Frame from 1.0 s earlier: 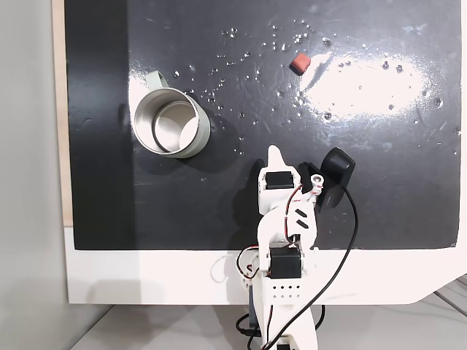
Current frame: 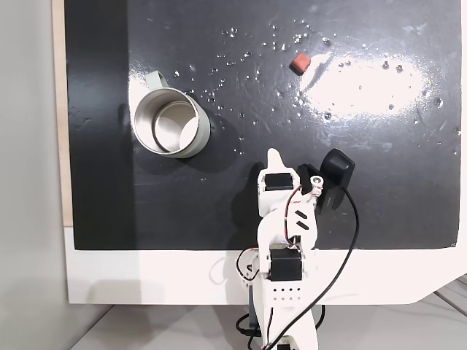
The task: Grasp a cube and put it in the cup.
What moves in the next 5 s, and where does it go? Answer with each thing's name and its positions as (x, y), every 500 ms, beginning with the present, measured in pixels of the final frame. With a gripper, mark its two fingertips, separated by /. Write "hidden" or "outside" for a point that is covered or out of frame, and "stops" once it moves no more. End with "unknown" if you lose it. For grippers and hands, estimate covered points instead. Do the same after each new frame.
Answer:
gripper: (276, 151)/(276, 151) (282, 134)/(282, 134) (292, 89)/(292, 89) (294, 61)/(294, 61) (297, 55)/(297, 55) (297, 56)/(297, 56) (299, 54)/(304, 47) (306, 62)/(325, 39) (304, 69)/(322, 47) (295, 71)/(311, 49) (294, 72)/(306, 56)

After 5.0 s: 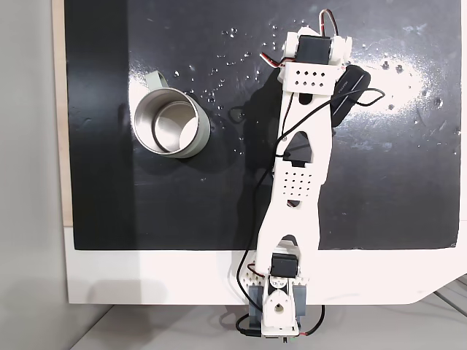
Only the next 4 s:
gripper: (294, 72)/(306, 56) (297, 75)/(301, 68) (305, 46)/(311, 38) (286, 36)/(291, 27) (225, 55)/(225, 45) (182, 104)/(178, 96) (179, 124)/(175, 117) (175, 130)/(160, 106) (176, 129)/(160, 103)

